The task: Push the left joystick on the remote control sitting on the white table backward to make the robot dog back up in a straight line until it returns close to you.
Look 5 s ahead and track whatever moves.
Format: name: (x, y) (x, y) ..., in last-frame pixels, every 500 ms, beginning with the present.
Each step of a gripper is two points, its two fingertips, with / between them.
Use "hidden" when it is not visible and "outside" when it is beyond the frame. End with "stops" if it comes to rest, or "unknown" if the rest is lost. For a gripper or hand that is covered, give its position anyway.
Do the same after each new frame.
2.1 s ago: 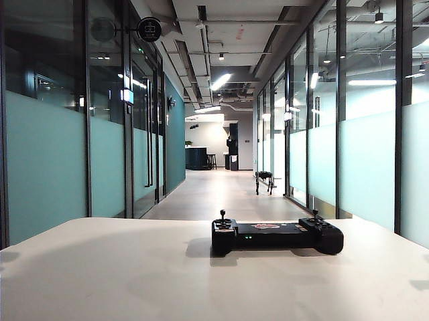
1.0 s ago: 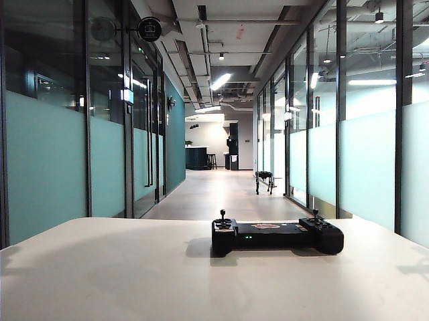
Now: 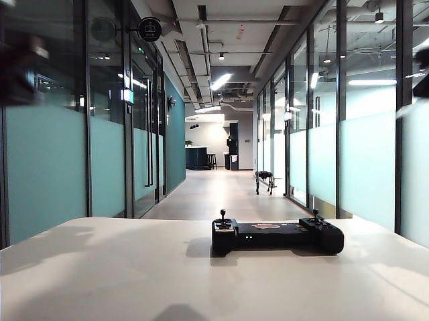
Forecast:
black remote control: (278, 237) (278, 237) (278, 237) (278, 237) (278, 237) (278, 237) (277, 237) (275, 237) (272, 238) (268, 237) (275, 236)
robot's left gripper: (38, 98)/(38, 98) (112, 136)/(112, 136) (146, 159)/(146, 159) (161, 174)/(161, 174) (188, 178)/(188, 178) (191, 178)/(191, 178) (191, 177)/(191, 177) (191, 177)/(191, 177) (191, 177)/(191, 177) (191, 178)/(191, 178) (199, 189)/(199, 189)
robot's right gripper: (414, 91)/(415, 91) (392, 156)/(394, 156) (374, 198)/(375, 198) (348, 214)/(350, 214) (318, 227)/(355, 225) (304, 236)/(339, 235) (304, 240)/(335, 240) (310, 239)/(332, 239) (310, 240)/(330, 239) (302, 238)/(320, 238) (311, 236)/(331, 236)

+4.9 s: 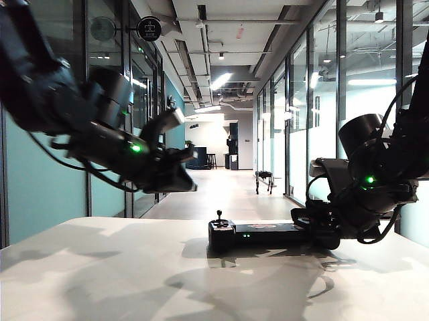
robot's left gripper: (196, 189)/(196, 189) (205, 198)/(205, 198) (218, 205)/(218, 205) (221, 209)/(221, 209) (227, 205)/(227, 205) (230, 214)/(230, 214) (230, 208)/(230, 208) (231, 214)/(231, 214) stops

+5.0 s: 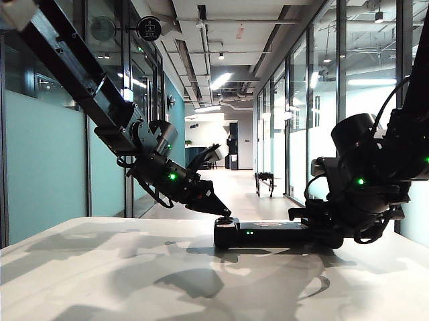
black robot dog: (264, 181) (266, 183) (268, 185) (270, 187) (273, 190) (276, 192) (280, 196) (285, 200) (290, 204) (297, 209) (306, 214)

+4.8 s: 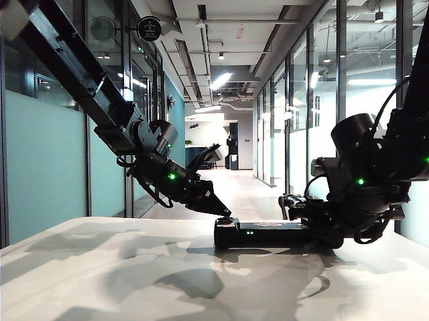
black robot dog: (300, 212) (313, 218) (317, 219) stops
robot's left gripper: (231, 215)/(231, 215) (228, 216)/(228, 216) (198, 194)/(198, 194) (189, 155)/(189, 155) (186, 137)/(186, 137) (186, 136)/(186, 136) (158, 106)/(158, 106) (96, 78)/(96, 78) (17, 60)/(17, 60) outside outside
robot's right gripper: (317, 235)/(338, 235) (317, 235)/(338, 235) (319, 233)/(340, 234) (315, 231)/(343, 229) (339, 187)/(339, 187) (355, 151)/(357, 151) (352, 126)/(353, 126) (364, 91)/(366, 91) (386, 79)/(388, 79) (423, 83)/(426, 83) outside

